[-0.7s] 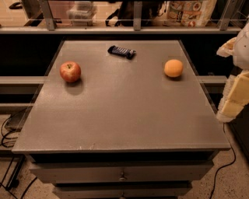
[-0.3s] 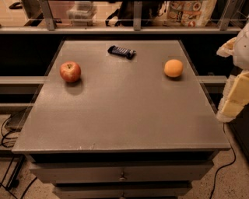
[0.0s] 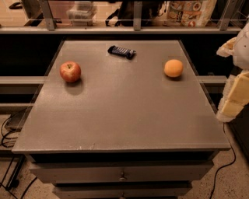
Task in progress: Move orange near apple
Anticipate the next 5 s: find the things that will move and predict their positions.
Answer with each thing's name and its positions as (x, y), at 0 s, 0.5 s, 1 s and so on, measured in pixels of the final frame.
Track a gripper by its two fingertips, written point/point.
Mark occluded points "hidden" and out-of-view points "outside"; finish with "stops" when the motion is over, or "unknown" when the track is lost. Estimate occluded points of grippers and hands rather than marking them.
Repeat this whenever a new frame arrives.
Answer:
orange: (174, 68) (174, 68) (174, 68) (174, 68) (174, 68) (174, 68) (174, 68) (174, 68) (171, 68) (164, 66) (154, 58)
robot gripper: (222, 119)/(218, 52) (221, 112)/(222, 49) (209, 99)/(217, 43) (198, 88)/(210, 39) (198, 88)/(211, 40) (189, 84)/(205, 43) (181, 81)/(198, 46) (172, 79)/(189, 52) (166, 77)/(177, 58) (158, 73)/(166, 59) (148, 65)/(155, 50)

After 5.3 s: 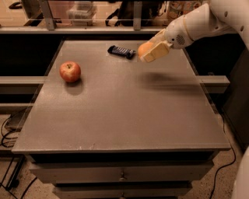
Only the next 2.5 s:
orange: (147, 51) (137, 54) (116, 58) (105, 60) (93, 63) (86, 64)
robot gripper: (143, 59)/(148, 44) (133, 62)/(138, 46) (112, 66)/(117, 50) (101, 67)/(105, 52) (89, 68)/(94, 55) (81, 69)/(86, 56)

